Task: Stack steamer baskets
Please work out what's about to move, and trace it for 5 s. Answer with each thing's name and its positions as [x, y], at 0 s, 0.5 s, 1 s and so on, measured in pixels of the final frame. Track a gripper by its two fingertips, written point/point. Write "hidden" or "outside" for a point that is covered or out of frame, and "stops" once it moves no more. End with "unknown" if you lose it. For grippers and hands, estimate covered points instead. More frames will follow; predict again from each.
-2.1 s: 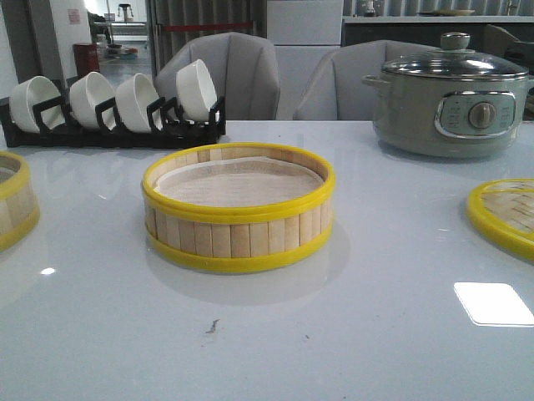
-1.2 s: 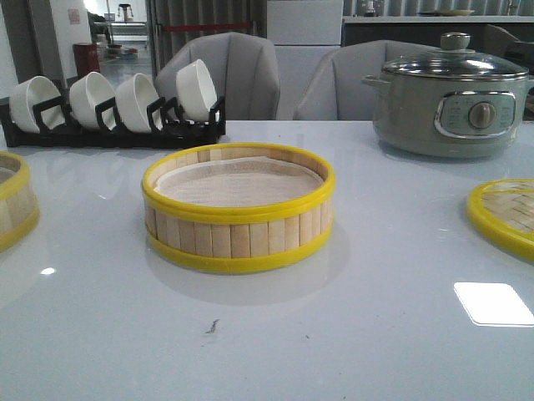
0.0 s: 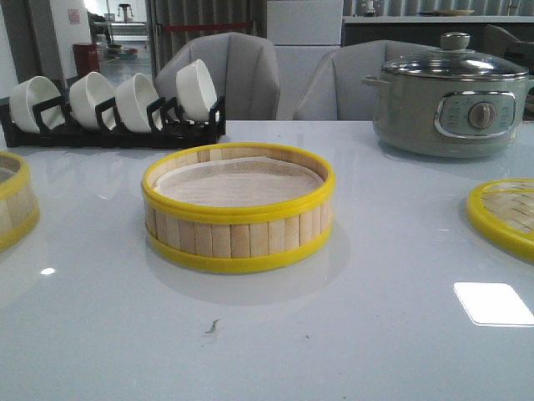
robot's left gripper: outside outside outside outside outside outside outside outside outside outside outside/[28, 180]

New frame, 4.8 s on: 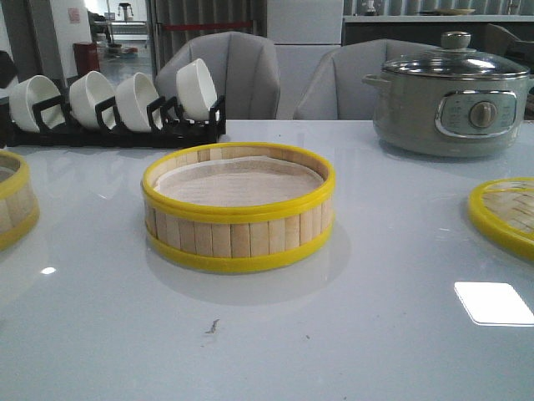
bamboo steamer basket with yellow rims: [14, 200] [14, 200] [14, 200] [14, 200] [40, 149] [181, 121] [204, 135] [227, 150] [231, 155] stops
robot's left gripper: outside/[7, 164] [12, 180]/[47, 184] [2, 216]/[36, 219] [16, 228]/[33, 230] [86, 159]/[97, 161] [265, 121]/[277, 124] [317, 183]/[329, 187] [327, 183]/[339, 187] [327, 179]/[339, 182] [326, 177]/[338, 181] [318, 161]/[348, 170]

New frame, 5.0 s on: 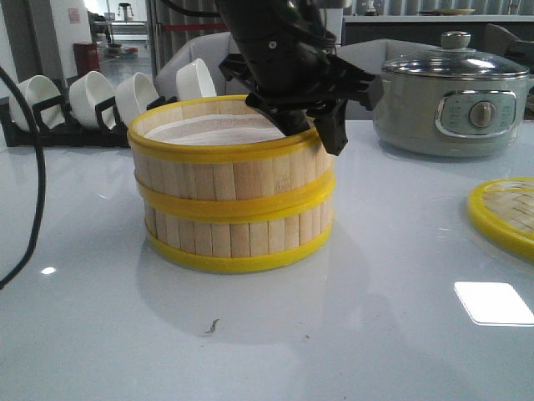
robot's left gripper: [318, 161]/[348, 170] [321, 143]/[352, 152] [325, 109]/[360, 116] outside outside outside outside outside outside stops

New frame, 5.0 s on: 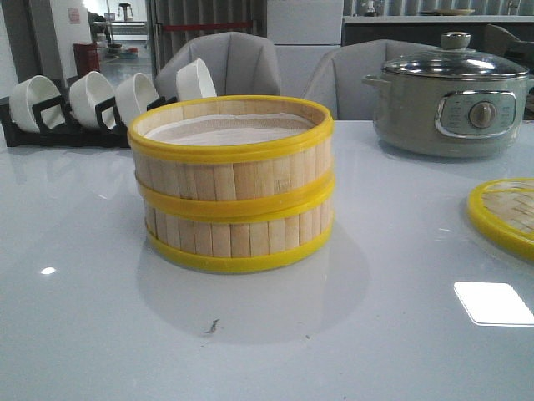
woven steamer lid with yellow rim: [506, 216] [506, 216] [506, 216] [506, 216] [499, 189] [492, 162] [484, 134] [344, 41] [246, 79] [228, 105] [229, 109]
robot's right gripper: outside outside outside outside outside outside [532, 88]/outside outside [239, 24]/[260, 24] [237, 51]/[257, 50] [237, 51]/[258, 50]

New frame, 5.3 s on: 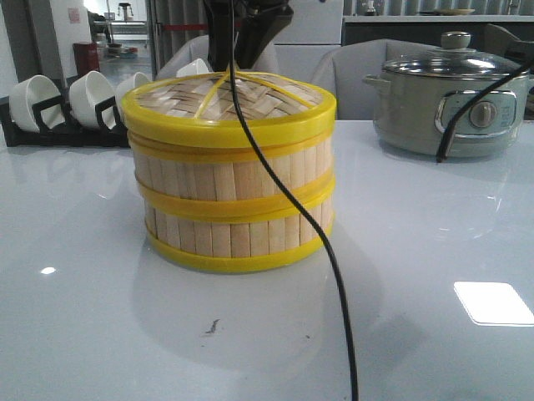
woven steamer lid with yellow rim: [229, 109] [229, 120] stops
robot's right gripper: [236, 51]/[259, 50] [229, 50]/[263, 49] outside outside outside outside outside stops

